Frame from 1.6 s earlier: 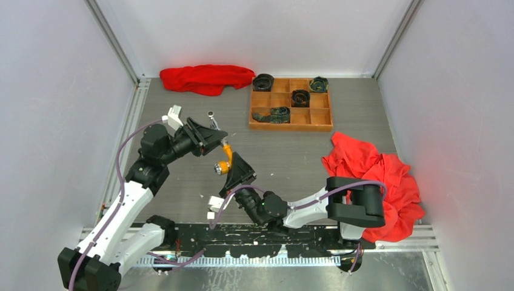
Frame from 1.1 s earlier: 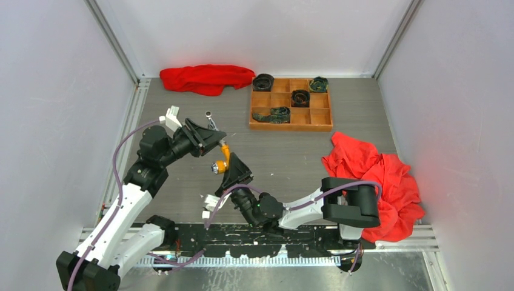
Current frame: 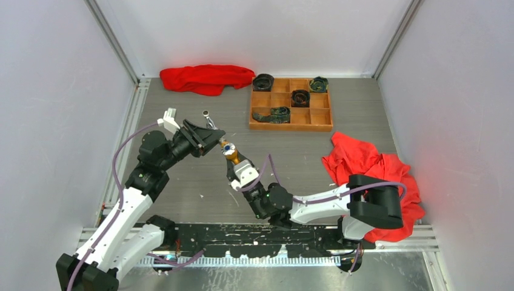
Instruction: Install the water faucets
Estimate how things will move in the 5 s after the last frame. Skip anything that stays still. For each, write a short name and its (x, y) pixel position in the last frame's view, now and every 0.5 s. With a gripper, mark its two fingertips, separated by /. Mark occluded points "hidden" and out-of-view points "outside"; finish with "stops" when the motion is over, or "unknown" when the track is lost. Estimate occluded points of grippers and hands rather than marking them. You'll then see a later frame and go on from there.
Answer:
orange faucet: (230, 151) (232, 150) (234, 148) (263, 141) (282, 146) (283, 156) (283, 150) (282, 141) (264, 150) (262, 151) (258, 149)
silver metal pipe fitting: (212, 126) (212, 129) (211, 131) (210, 139) hidden hidden hidden (226, 173) stops
robot's left gripper: (222, 137)/(224, 133) (221, 138)/(222, 133) (222, 140)/(223, 135) (219, 147)/(221, 142) (217, 167)/(223, 162) (219, 178)/(226, 175) (219, 183)/(237, 175) (221, 151)/(240, 153) (247, 159)/(260, 177) (258, 158)/(263, 165) (252, 161)/(256, 166)
robot's right gripper: (227, 151)/(234, 146) (228, 150)/(235, 146) (228, 148)/(235, 145) (243, 155)/(250, 152) (280, 148)/(286, 148) (277, 158)/(283, 158) (279, 161)/(285, 161) (279, 141)/(284, 142) (259, 153)/(262, 155) (259, 158)/(261, 160) (260, 153)/(268, 154)

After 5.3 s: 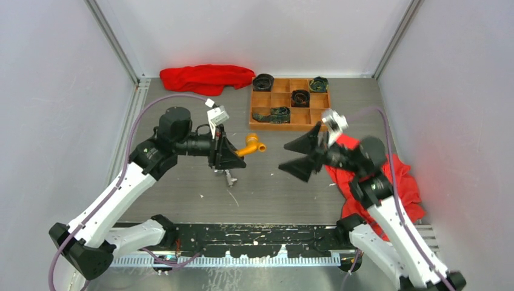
orange faucet: (250, 147) (253, 164) (253, 166) (255, 166) (258, 159) (265, 149) (263, 149) (263, 151) (263, 153) (267, 155) (275, 155)
robot's left gripper: (245, 160)/(246, 164) (246, 178)/(245, 180) (245, 181)/(245, 182) (244, 183)/(244, 184) (237, 168)/(240, 175) (232, 157)/(243, 160) (245, 146)/(251, 144) (256, 146)/(257, 146) (256, 147)/(256, 147) (256, 151)/(257, 150) (247, 147)/(254, 147)
robot's right gripper: (279, 164)/(284, 146) (278, 181)/(278, 148) (257, 181)/(251, 158) (248, 174)/(245, 167) (254, 163)/(255, 157) (262, 149)/(263, 149) (261, 147)/(261, 148) (260, 150)/(260, 150) stops

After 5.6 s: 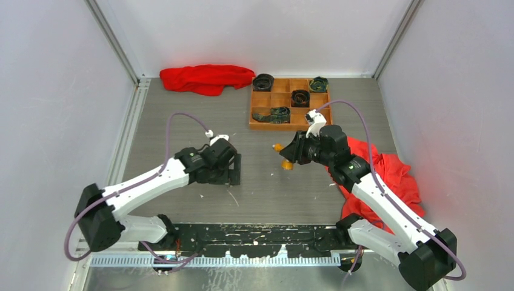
orange faucet: (285, 156) (284, 157) (284, 158) (284, 158) (284, 158) (281, 158) (257, 168) (254, 175) (244, 171) (243, 168) (242, 166)
robot's left gripper: (213, 179)/(237, 180) (220, 185)/(242, 184) (227, 181)/(242, 179) (227, 180)/(237, 178) (229, 179)/(234, 178) (228, 155)/(236, 152) (223, 146)/(228, 140) (228, 151)/(231, 144) (229, 147)/(231, 140) stops
robot's right gripper: (281, 152)/(286, 151) (279, 153)/(284, 152) (279, 154)/(283, 153) (278, 154)/(283, 153) (278, 154)/(283, 153) (275, 155)/(279, 153) (252, 170)/(256, 163) (249, 174)/(252, 169) (238, 171)/(240, 168) (237, 168)/(239, 166) (236, 164)/(238, 161)

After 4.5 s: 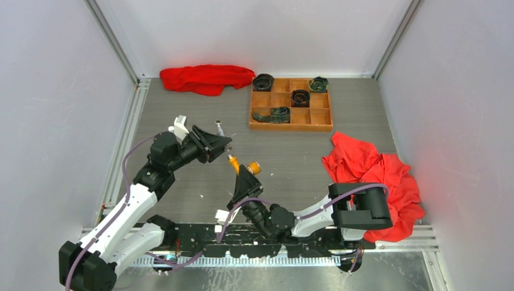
orange faucet: (243, 168) (242, 166) (241, 164) (240, 163) (239, 163) (237, 162) (235, 162) (232, 162) (228, 160) stops
silver metal pipe fitting: (223, 137) (222, 135) (221, 133) (220, 132) (220, 131) (219, 130) (217, 130) (215, 129) (211, 127) stops
robot's left gripper: (228, 145)/(230, 139) (227, 143)/(229, 139) (227, 143)/(228, 139) (227, 143)/(228, 139) (227, 143)/(229, 140) (226, 142)/(228, 140) (225, 142)/(226, 140) (223, 141)/(224, 139) (220, 138)/(221, 136) stops
robot's right gripper: (237, 168)/(239, 165) (236, 164)/(238, 161) (235, 164)/(237, 160) (234, 162)/(236, 159) (233, 161)/(235, 158) (232, 161)/(235, 157) (230, 161)/(233, 157) (227, 161)/(232, 157) (224, 158)/(230, 154) stops

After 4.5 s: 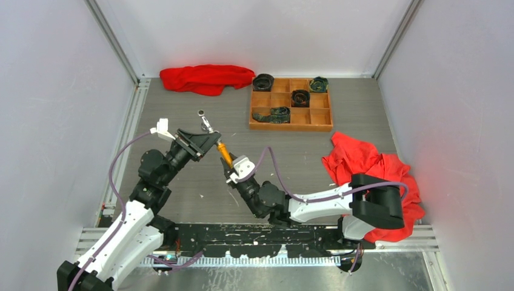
orange faucet: (227, 158) (227, 157) (227, 156) (228, 154) (230, 151) (230, 151) (230, 150) (232, 150) (233, 160) (239, 181) (254, 189)
silver metal pipe fitting: (208, 125) (207, 125) (206, 125) (204, 125) (203, 125) (203, 125) (204, 125) (206, 126) (207, 129) (205, 132) (202, 135)
robot's left gripper: (218, 136)/(219, 134) (218, 136)/(219, 133) (218, 135)/(219, 133) (218, 135)/(220, 133) (217, 134)/(218, 132) (217, 132)/(219, 130) (218, 131)/(219, 130) (219, 132)/(219, 130) (221, 136)/(221, 133) (219, 138)/(219, 136) (209, 143)/(213, 140)
robot's right gripper: (222, 156)/(229, 152) (223, 155)/(229, 151) (225, 153)/(229, 150) (229, 150)/(232, 148) (230, 145)/(230, 147) (229, 143)/(228, 147) (231, 142)/(228, 147) (231, 143)/(228, 148) (234, 145)/(231, 150) (239, 140)/(233, 151) (243, 140)/(247, 149)

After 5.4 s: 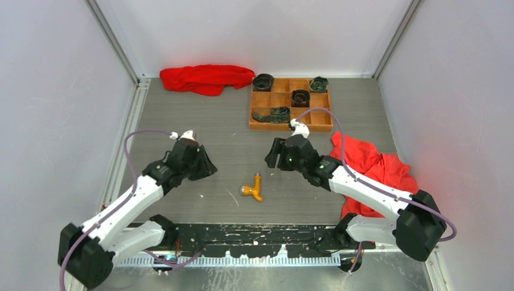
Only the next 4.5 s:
orange faucet: (254, 189) (254, 189) (254, 189) (254, 189) (254, 190) (256, 194) (257, 193) (258, 189) (260, 175) (263, 162)
robot's left gripper: (207, 171)/(214, 169) (219, 169)/(226, 167) (219, 168)/(232, 166) (214, 156)/(232, 152) (216, 159)/(233, 154) (238, 173)/(250, 167) (251, 184)/(258, 181) (256, 180)/(258, 179) (255, 159)/(255, 159) (254, 152)/(254, 153)
robot's right gripper: (266, 159)/(282, 160) (269, 170)/(286, 169) (255, 194)/(273, 184) (254, 201)/(267, 192) (258, 198)/(262, 193) (263, 204)/(265, 198) (261, 202)/(262, 195) (261, 200)/(271, 177) (273, 164)/(284, 155) (261, 166)/(263, 163)

